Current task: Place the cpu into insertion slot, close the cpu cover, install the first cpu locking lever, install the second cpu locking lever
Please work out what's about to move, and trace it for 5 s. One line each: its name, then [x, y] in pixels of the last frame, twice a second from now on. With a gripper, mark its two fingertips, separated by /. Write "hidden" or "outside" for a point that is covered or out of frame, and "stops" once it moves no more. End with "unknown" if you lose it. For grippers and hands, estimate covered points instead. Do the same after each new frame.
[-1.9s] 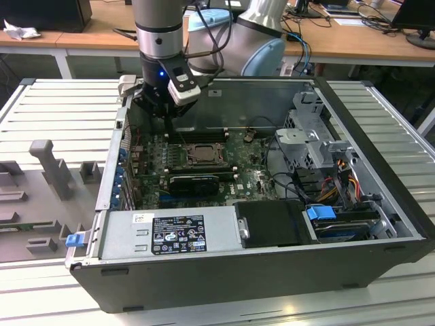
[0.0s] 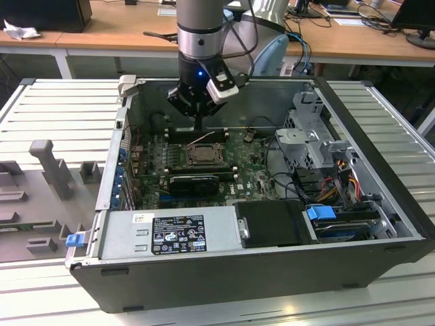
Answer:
gripper: [198, 130]/[197, 130] [198, 131]/[198, 131] [202, 133]/[202, 133] [204, 134]/[203, 134] [206, 136]/[206, 136] [207, 137]/[207, 137] [208, 139]/[208, 139] [209, 140]/[208, 140] [209, 142]/[209, 142] stops

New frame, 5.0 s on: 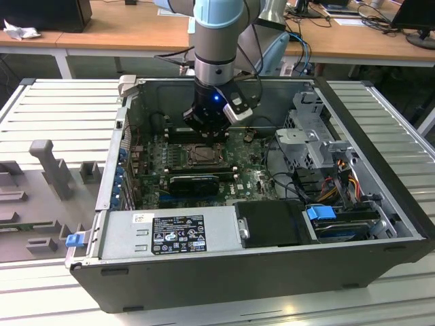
gripper: [209, 144]/[209, 144] [209, 142]/[209, 142] [210, 136]/[210, 136] [210, 137]/[210, 137] [210, 138]/[210, 138] [211, 140]/[210, 140] [211, 133]/[211, 133] [212, 138]/[212, 138] [213, 148]/[213, 148] [208, 155]/[208, 155] [203, 159]/[203, 159]

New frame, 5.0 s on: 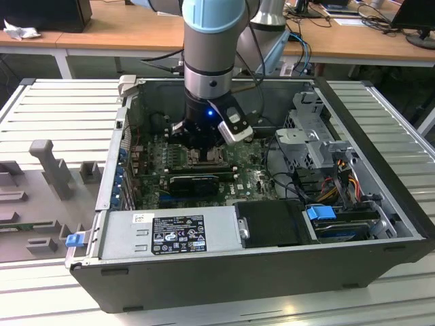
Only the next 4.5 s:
gripper: [203, 159]/[203, 159] [201, 161]/[201, 161] [197, 162]/[197, 162] [195, 163]/[195, 163] [191, 166]/[191, 166] [188, 166]/[188, 166] [187, 166]/[187, 166] [187, 166]/[186, 166] [185, 166]/[185, 166] [185, 157]/[185, 157]

